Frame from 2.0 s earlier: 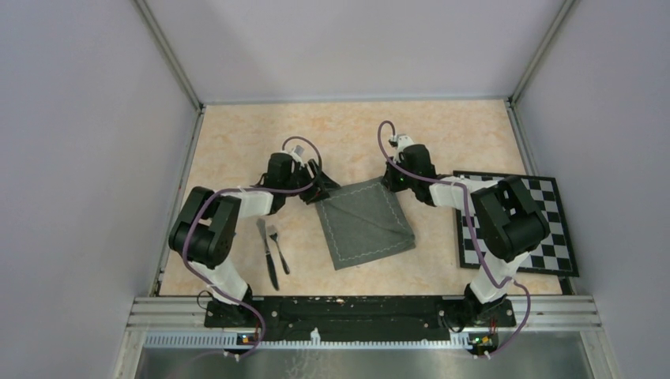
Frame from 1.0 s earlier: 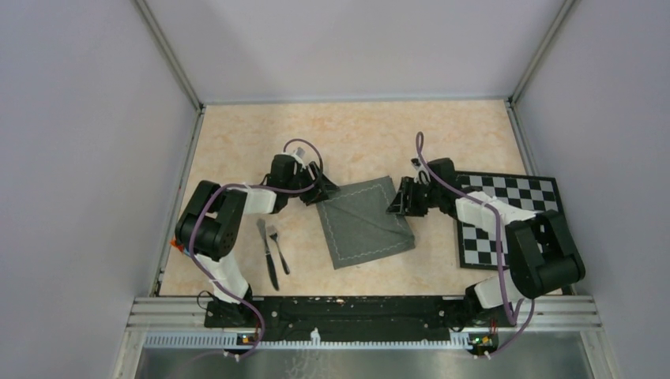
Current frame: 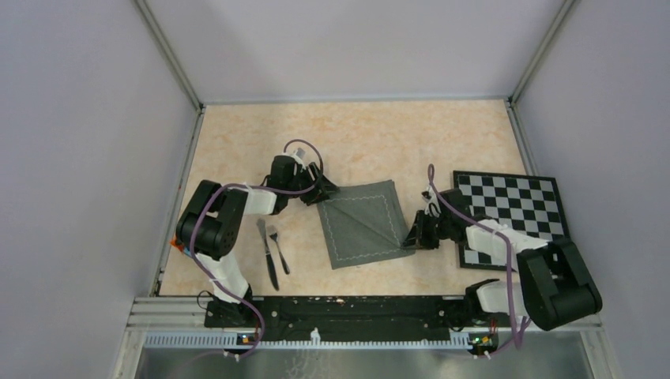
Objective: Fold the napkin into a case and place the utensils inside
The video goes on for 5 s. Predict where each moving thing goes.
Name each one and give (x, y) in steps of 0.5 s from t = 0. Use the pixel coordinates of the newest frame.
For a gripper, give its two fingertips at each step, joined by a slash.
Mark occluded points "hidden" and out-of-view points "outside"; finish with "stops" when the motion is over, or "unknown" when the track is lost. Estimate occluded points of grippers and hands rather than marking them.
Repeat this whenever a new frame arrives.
dark grey cloth napkin: (364, 224) (365, 224) (365, 224) (367, 214) (369, 198) (372, 202) (373, 206) (374, 208) (374, 208) (370, 214) (372, 215)
robot's left gripper: (329, 196)/(339, 189) (329, 196)/(338, 190) (328, 186)/(341, 180) (327, 181)/(344, 175) (327, 204)/(342, 199) (337, 232)/(352, 229) (328, 228)/(340, 225) (332, 242)/(343, 240) (344, 245)/(345, 245) (339, 254)/(344, 252) (325, 235)/(335, 231)
robot's right gripper: (402, 245)/(403, 245) (401, 232)/(401, 232) (404, 229)/(407, 230) (404, 235)/(404, 235) (389, 185)/(396, 184) (391, 207)/(398, 207) (391, 213)/(399, 213) (390, 213)/(397, 213) (390, 214)/(396, 214) (390, 216)/(398, 216) (360, 196)/(373, 195)

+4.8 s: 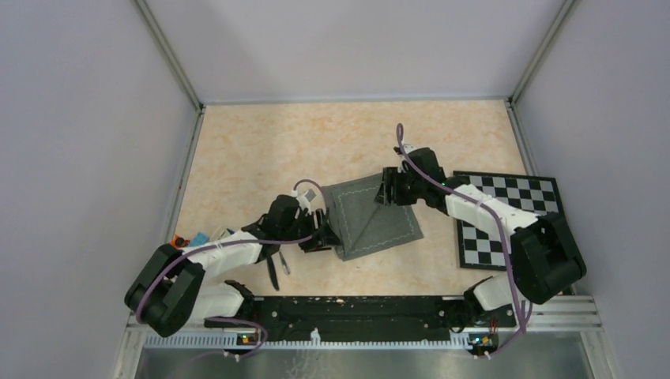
robot's left gripper: (331, 246)/(342, 242) (327, 233)/(334, 229) (331, 231)/(336, 228) (332, 230)/(335, 229) (333, 230)/(336, 229) (333, 230)/(335, 228) (325, 229)/(331, 226) (345, 198)/(346, 197) stops
robot's right gripper: (375, 200)/(389, 199) (332, 199)/(340, 197) (335, 198)/(342, 196) (333, 197)/(338, 195) (333, 195)/(334, 195) (330, 196)/(331, 195) (322, 192)/(330, 189) (358, 164)/(363, 164) (368, 171)/(370, 171) (374, 167)/(378, 168) (341, 223)/(344, 221)

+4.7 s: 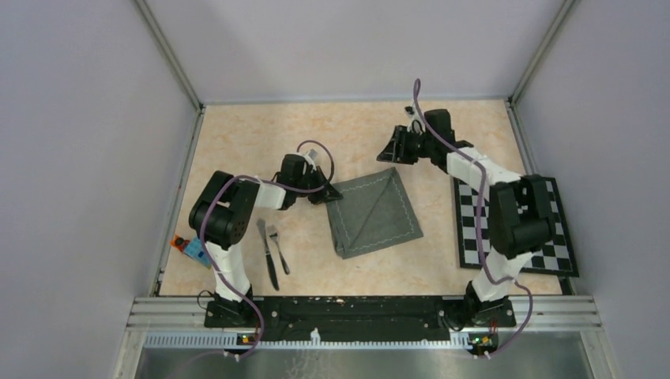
robot's left gripper: (341, 196)/(341, 196) (341, 196)/(341, 196) (341, 197)/(341, 197) (341, 197)/(341, 197) (342, 196)/(342, 196) (341, 196)/(341, 196) (340, 196)/(340, 196) (320, 193)/(334, 182) (314, 224)/(327, 204) (325, 217)/(332, 201) (326, 202)/(327, 202)
robot's right gripper: (376, 160)/(383, 161) (339, 242)/(342, 241) (340, 253)/(346, 250) (333, 250)/(349, 238) (336, 250)/(348, 241) (338, 252)/(349, 243) (343, 246)/(344, 246) (342, 234)/(342, 234) (343, 235)/(343, 235) stops

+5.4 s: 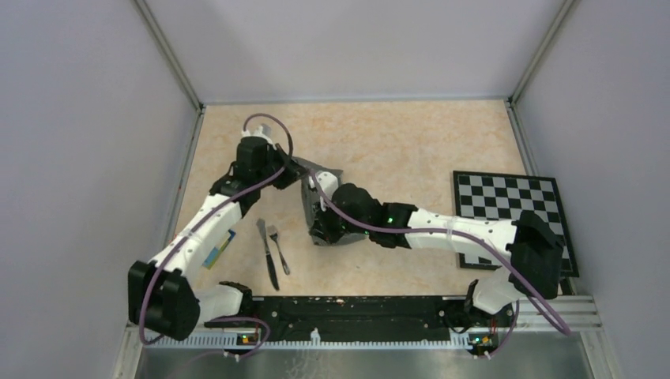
dark grey cloth napkin: (333, 204) (330, 209) (335, 210) (357, 195) (388, 141) (374, 178) (358, 220) stops
robot's left gripper: (306, 170)/(306, 170) (332, 156)/(332, 156) (367, 185)/(367, 185) (372, 174)/(372, 174) (373, 126)/(373, 126) (313, 213)/(321, 206) (297, 196)/(313, 190) (311, 202)/(320, 202) (310, 206)/(316, 206) (320, 202)/(320, 202) (370, 208)/(370, 208)
robot's right gripper: (310, 232)/(310, 232) (331, 217)/(331, 217) (368, 234)/(368, 234) (377, 229)/(377, 229) (399, 184)/(399, 184) (347, 266)/(356, 258) (374, 222)/(387, 220) (380, 222)/(392, 221) (380, 224)/(392, 223) (384, 223)/(395, 222) (410, 207)/(423, 208)

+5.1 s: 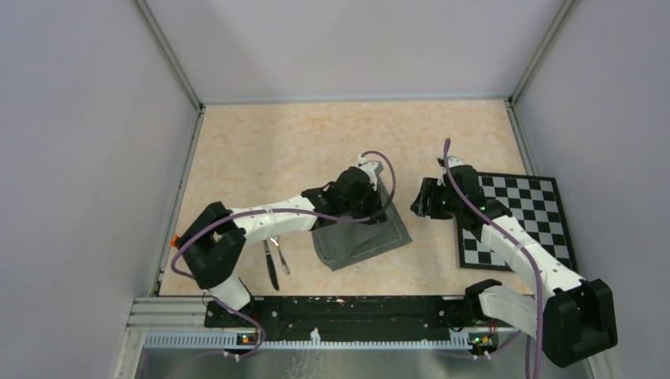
robot's left gripper: (387, 219)/(387, 219) (403, 236)/(403, 236) (364, 211)/(384, 213) (303, 211)/(323, 203) (304, 219)/(322, 211) (318, 204)/(331, 198) (328, 187)/(347, 182) (308, 196)/(330, 192) (304, 213)/(324, 209) (298, 220)/(313, 218) (305, 214)/(318, 212)
robot's right gripper: (413, 207)/(427, 208) (415, 210)/(429, 211) (392, 228)/(399, 228) (396, 235)/(404, 235) (395, 232)/(407, 232) (388, 235)/(397, 234) (367, 250)/(378, 249) (383, 206)/(394, 205) (381, 215)/(391, 214) (378, 223)/(386, 223) (376, 228)/(384, 228)

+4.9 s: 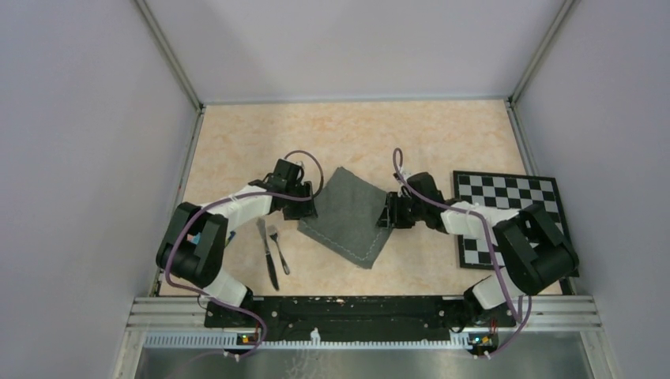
dark grey cloth napkin: (348, 218) (355, 224) (360, 227) (359, 228) (359, 228) (359, 225) (358, 226) (357, 228) (357, 228) (358, 225) (359, 220)
robot's left gripper: (303, 218)/(316, 216) (312, 190)/(329, 188) (287, 198)/(309, 192) (279, 201)/(297, 190) (281, 202)/(299, 191) (284, 207)/(301, 196) (291, 214)/(306, 202) (290, 214)/(305, 203) (288, 214)/(304, 203) (290, 218)/(305, 206) (311, 231)/(322, 216)
robot's right gripper: (377, 226)/(384, 225) (372, 253)/(382, 252) (345, 257)/(361, 244) (328, 276)/(338, 264) (334, 273)/(343, 263) (342, 262)/(342, 261) (338, 267)/(352, 253) (334, 271)/(342, 264) (336, 271)/(343, 264) (346, 261)/(346, 261) (351, 242)/(351, 242)

